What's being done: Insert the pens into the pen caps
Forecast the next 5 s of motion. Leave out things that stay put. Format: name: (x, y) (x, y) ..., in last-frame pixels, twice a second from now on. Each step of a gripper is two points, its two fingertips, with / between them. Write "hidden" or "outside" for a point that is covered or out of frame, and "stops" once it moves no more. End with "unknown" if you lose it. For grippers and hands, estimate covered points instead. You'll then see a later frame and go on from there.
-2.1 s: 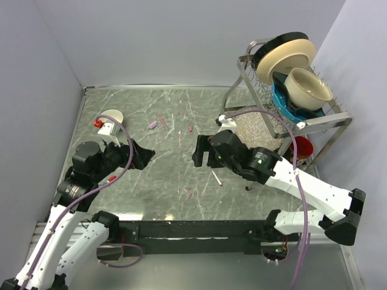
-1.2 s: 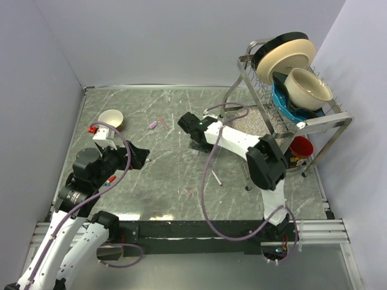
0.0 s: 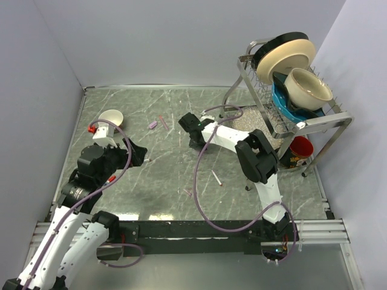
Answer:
pink highlighter: hidden hidden hidden (173, 155) (173, 155) (172, 156) (184, 154) (197, 150) (199, 148) stops
robot's left gripper: (127, 150)/(145, 148) (146, 153)/(159, 149) (162, 151)/(170, 147) (175, 152)/(175, 152) (177, 153)/(177, 153) (175, 156)/(175, 156) (167, 139)/(174, 138) (142, 120)/(154, 116) (151, 108)/(151, 108) (155, 119)/(155, 119) (157, 126)/(157, 126)
robot's right gripper: (197, 148)/(202, 150) (188, 158)/(193, 158) (177, 161)/(182, 161) (171, 161)/(176, 161) (169, 170)/(177, 168) (167, 172)/(169, 171) (178, 167)/(180, 167) (193, 161)/(195, 161) stops

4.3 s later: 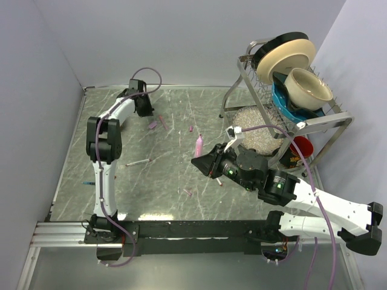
pink highlighter: (198, 147) (199, 148) (200, 148) (201, 149) (203, 148) (206, 147) (200, 152) (186, 162) (176, 166) (170, 165) (169, 163)
lilac highlighter cap: (153, 125) (152, 126) (152, 128) (151, 129) (151, 130) (151, 130) (156, 132) (166, 136) (169, 141) (168, 146) (167, 148)
robot's left gripper: (153, 115)/(153, 115) (157, 122)/(157, 122) (157, 131)/(157, 131) (143, 117)/(154, 113) (146, 128)/(155, 126) (147, 131)/(154, 130) (151, 131)/(151, 131) (171, 129)/(172, 129) (168, 138)/(170, 137) (167, 143)/(168, 142) (167, 145)/(168, 145)
robot's right gripper: (193, 160)/(195, 159) (194, 160)/(197, 159) (195, 161)/(198, 160) (196, 161)/(198, 161) (198, 160)/(201, 159) (200, 159)/(203, 159) (201, 161)/(203, 161) (186, 173)/(188, 173) (174, 180)/(176, 179) (166, 178)/(168, 178) (164, 174)/(167, 174)

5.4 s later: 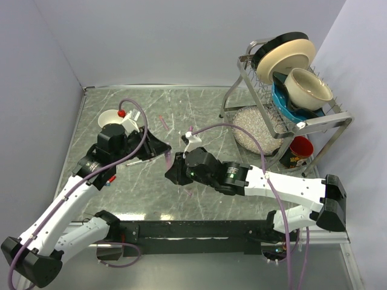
pink highlighter: (169, 162) (173, 158) (170, 167) (169, 170) (168, 169) (166, 162) (172, 153) (176, 155) (179, 162) (183, 161) (184, 160)
lilac highlighter cap: (167, 149) (171, 143) (167, 150) (167, 155) (164, 155) (162, 149) (170, 139) (175, 143) (178, 151) (181, 151) (183, 150)
robot's left gripper: (167, 149)/(170, 148) (165, 150)/(174, 151) (172, 145)/(174, 151) (175, 150)/(175, 151) (171, 151)/(171, 152) (168, 144)/(168, 145) (180, 131)/(182, 131) (179, 144)/(181, 144) (179, 148)/(182, 147) (163, 132)/(175, 128) (159, 125)/(168, 122)
robot's right gripper: (167, 173)/(170, 173) (170, 169)/(172, 168) (166, 179)/(167, 177) (166, 181)/(167, 180) (166, 180)/(167, 178) (165, 173)/(166, 172) (187, 175)/(194, 166) (198, 177)/(206, 168) (201, 178)/(209, 170) (201, 173)/(212, 167) (203, 170)/(215, 166)

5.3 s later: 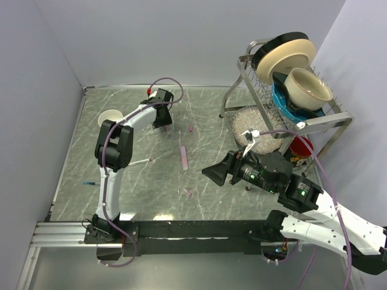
thin pink pen with red tip: (164, 124) (164, 126) (161, 136) (168, 144) (172, 149) (172, 154) (170, 155) (164, 152) (143, 147) (136, 145) (134, 144)
robot's left gripper: (159, 127)/(167, 125) (160, 126)/(164, 125) (160, 139)/(160, 139) (170, 145)/(170, 145) (172, 155)/(172, 155) (172, 159)/(172, 159) (173, 159)/(173, 159) (167, 158)/(167, 158) (147, 152)/(147, 152) (138, 149)/(138, 149) (138, 149)/(138, 149)
robot's right gripper: (202, 169)/(215, 165) (202, 169)/(215, 164) (202, 166)/(215, 164) (190, 159)/(199, 161) (175, 148)/(184, 150) (174, 144)/(176, 144) (172, 143)/(172, 143) (182, 152)/(190, 151) (186, 177)/(194, 175) (180, 194)/(186, 191) (180, 191)/(187, 187)

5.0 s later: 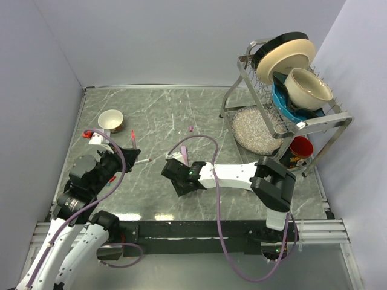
thin pink pen with red tip: (134, 144) (134, 144) (134, 144) (139, 147) (156, 156) (162, 161) (166, 164) stops
translucent pink pen cap: hidden hidden hidden hidden hidden hidden (170, 136) (171, 141) (168, 146) stops
robot's left gripper: (138, 149)/(138, 149) (138, 149)/(138, 149) (138, 149)/(138, 149) (139, 150)/(139, 150) (161, 164)/(161, 164) (168, 168)/(168, 168) stops
robot's right gripper: (180, 191)/(187, 187) (185, 184)/(196, 177) (190, 185)/(198, 181) (194, 183)/(194, 183) (184, 161)/(184, 161) (176, 135)/(176, 135) (171, 131)/(171, 131) (171, 136)/(171, 136) (169, 140)/(169, 140) (168, 144)/(168, 144) (170, 139)/(170, 139)

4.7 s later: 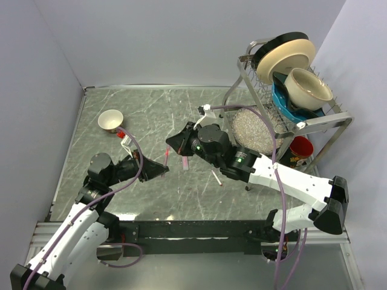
thin pink pen with red tip: (165, 163) (165, 163) (165, 163) (165, 163) (165, 163) (167, 162) (170, 161) (170, 159) (172, 161) (174, 165) (170, 165)
translucent pink pen cap: (168, 146) (168, 144) (167, 143) (167, 144) (167, 146) (170, 149) (173, 149) (173, 147) (174, 148) (174, 153) (169, 155)
robot's left gripper: (168, 168)/(168, 168) (168, 168)/(168, 168) (168, 168)/(168, 168) (168, 168)/(168, 168) (168, 168)/(168, 168) (170, 165)/(170, 165) (172, 164)/(172, 164) (173, 163)/(173, 163) (169, 157)/(170, 159) (154, 154)/(163, 163) (142, 152)/(156, 158)
robot's right gripper: (169, 140)/(169, 140) (170, 139)/(170, 139) (169, 137)/(169, 137) (169, 137)/(169, 137) (168, 140)/(168, 140) (170, 145)/(170, 145) (172, 146)/(172, 146) (174, 145)/(174, 145) (170, 141)/(170, 141) (180, 144)/(180, 144) (168, 151)/(168, 151)

